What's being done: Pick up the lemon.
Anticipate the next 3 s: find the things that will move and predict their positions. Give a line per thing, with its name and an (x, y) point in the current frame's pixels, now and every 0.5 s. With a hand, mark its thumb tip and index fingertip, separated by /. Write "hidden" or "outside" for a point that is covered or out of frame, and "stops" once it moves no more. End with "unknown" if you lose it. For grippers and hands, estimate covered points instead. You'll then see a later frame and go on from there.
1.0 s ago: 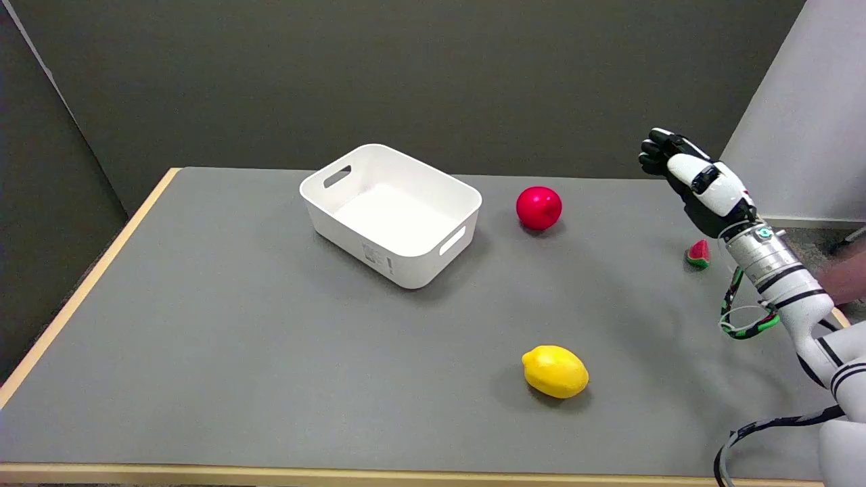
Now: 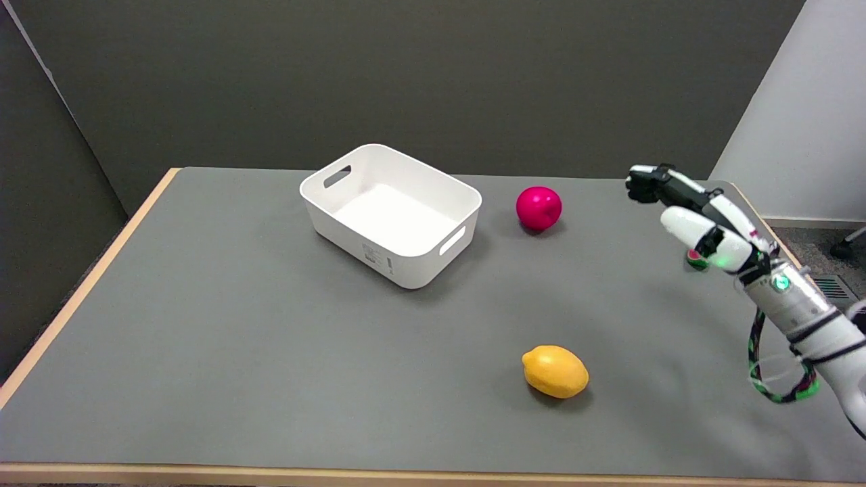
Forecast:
white and black five-fingered robot hand: (664, 216)/(631, 173) (624, 301)/(589, 236) (585, 386)/(548, 299) (557, 392)/(525, 310) (546, 388)/(519, 311) (545, 388)/(521, 314) (544, 397)/(520, 324)

